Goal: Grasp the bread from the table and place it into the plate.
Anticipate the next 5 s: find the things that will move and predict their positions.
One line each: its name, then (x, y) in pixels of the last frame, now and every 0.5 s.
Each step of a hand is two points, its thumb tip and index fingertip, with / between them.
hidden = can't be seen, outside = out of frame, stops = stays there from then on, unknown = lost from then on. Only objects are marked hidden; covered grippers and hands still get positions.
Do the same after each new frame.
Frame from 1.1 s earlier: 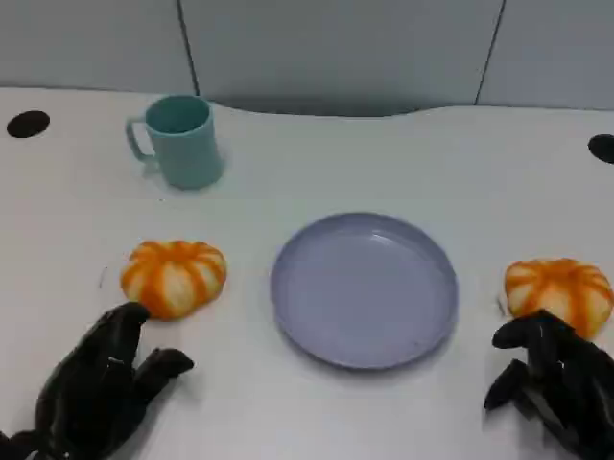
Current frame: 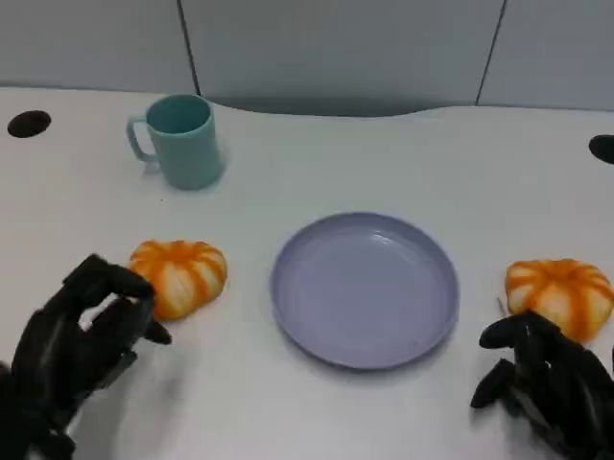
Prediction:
orange striped bread: (174, 279) (174, 279) (174, 279) (176, 277) (180, 274) (201, 226) (265, 210) (352, 235) (376, 269) (367, 290) (362, 298)
left black robot hand: (169, 339)/(151, 292) (177, 327)/(171, 276) (185, 316)/(191, 259) (193, 306)/(202, 249) (199, 299)/(200, 247) (224, 247)/(211, 196) (278, 231)/(274, 181) (340, 259)/(366, 214) (364, 287)/(400, 233) (373, 264)/(405, 176) (322, 210)/(321, 140)
right black robot hand: (474, 403)/(483, 341) (472, 406)/(480, 342) (471, 409)/(478, 343) (471, 411)/(478, 345) (472, 413)/(480, 347) (470, 410)/(478, 344) (467, 407)/(475, 342) (463, 406)/(472, 343) stops

